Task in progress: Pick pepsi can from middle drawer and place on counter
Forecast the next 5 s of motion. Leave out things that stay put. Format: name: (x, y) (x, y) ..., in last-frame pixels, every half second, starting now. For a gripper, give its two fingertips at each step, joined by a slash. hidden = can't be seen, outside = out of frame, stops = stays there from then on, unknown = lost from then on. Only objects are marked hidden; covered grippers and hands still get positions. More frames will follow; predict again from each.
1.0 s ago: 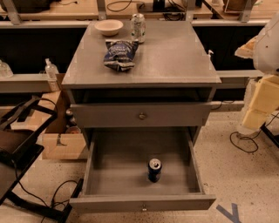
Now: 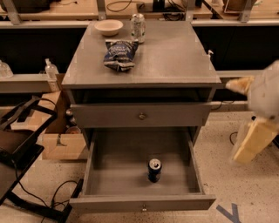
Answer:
robot gripper: (227, 85)/(235, 162) (219, 103)/(216, 170) (212, 120)/(197, 179) (202, 123)/(189, 180) (191, 127)/(180, 181) (179, 132)/(171, 182) (166, 139)/(162, 185) (159, 145)/(158, 189) (155, 149)/(155, 192) (152, 156)/(151, 186) (149, 163)/(148, 180)

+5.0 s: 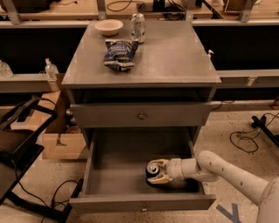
blue pepsi can: (153, 174) (158, 161) (164, 147) (170, 125) (174, 92) (177, 70) (177, 61) (176, 56) (175, 56) (176, 58) (177, 61)
robot gripper: (149, 163)/(148, 180) (156, 148)/(154, 166) (163, 133)/(160, 151) (169, 109)/(165, 128) (173, 77)/(168, 93) (175, 55)/(169, 69) (175, 48)/(168, 60) (174, 44)/(168, 55) (173, 44)/(167, 55) (175, 42)/(164, 57) (176, 40)/(162, 59)

